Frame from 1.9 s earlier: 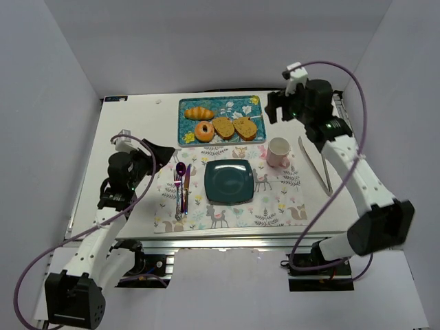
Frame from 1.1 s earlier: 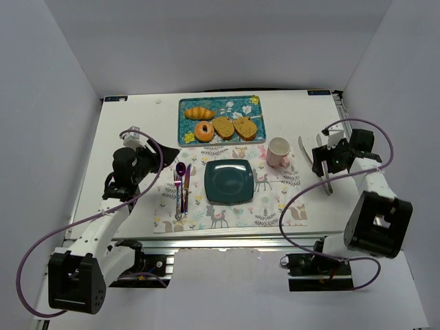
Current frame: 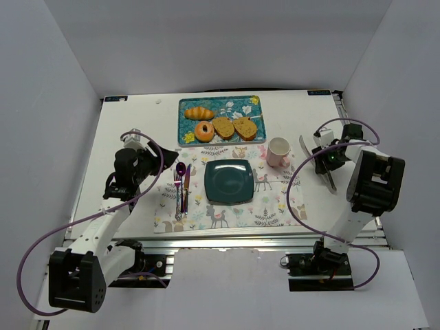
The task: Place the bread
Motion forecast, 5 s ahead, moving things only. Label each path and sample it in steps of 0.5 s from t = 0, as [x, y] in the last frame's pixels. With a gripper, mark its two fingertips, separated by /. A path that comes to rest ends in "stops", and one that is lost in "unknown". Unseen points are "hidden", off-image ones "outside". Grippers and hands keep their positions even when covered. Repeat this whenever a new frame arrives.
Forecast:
metal tongs: [318, 164] [312, 134] [266, 107] [246, 117] [239, 131] [241, 135] [241, 136] [241, 140] [240, 139] [244, 139] [252, 157]
bread slice: [223, 127] [223, 127] [223, 127] [223, 127] [223, 127] [223, 127] [223, 127] [222, 126] [221, 124] [221, 124] [219, 138]
robot's left gripper: [168, 157]/[177, 153] [166, 157]/[175, 152] [165, 149]/[174, 144] [162, 146]/[171, 141] [162, 148]/[171, 142] [162, 149]/[171, 144] stops
robot's right gripper: [317, 172]/[327, 168] [317, 169]/[319, 169] [282, 111]/[285, 109] [253, 122]/[257, 120] [245, 133]/[249, 130] [243, 137]/[248, 133] [241, 142]/[247, 137] [241, 148]/[247, 142] [243, 147]/[246, 144] [245, 141]/[247, 139] [250, 148]/[252, 145]

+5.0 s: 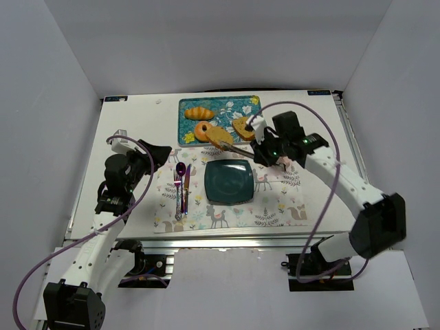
metal tongs: [252, 156] [258, 179] [254, 181] [241, 153] [232, 139] [230, 135] [227, 134] [226, 136] [224, 134] [223, 135] [231, 128]
bread slice: [219, 138] [222, 165] [223, 170] stops
robot's right gripper: [254, 160]/[256, 158] [262, 185]/[264, 182] [259, 189]/[262, 181] [246, 161]/[250, 156] [231, 142]/[236, 142] [229, 139]/[235, 140] [226, 138]/[232, 140] [226, 139]/[233, 142] [224, 137]/[231, 140] [224, 138]/[228, 140] [235, 132]/[238, 133]

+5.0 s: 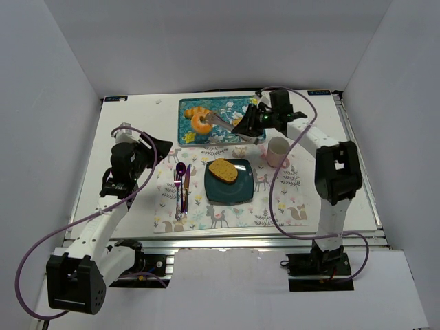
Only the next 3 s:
metal tongs: [231, 128] [255, 166] [258, 171] [257, 164] [272, 138] [306, 153] [320, 167]
bagel: [201, 123] [217, 169] [223, 171] stops
robot's left gripper: [162, 149]/[171, 142] [162, 148]/[171, 143] [165, 151]/[174, 146] [163, 151]/[171, 146] [169, 148]/[169, 148] [173, 151]/[173, 151] [169, 151]/[173, 149]
robot's right gripper: [232, 132]/[235, 134] [260, 175]/[262, 173] [261, 175]/[263, 173] [260, 170]/[266, 165] [273, 145]/[273, 145] [322, 167]/[324, 167] [312, 175]/[331, 174]

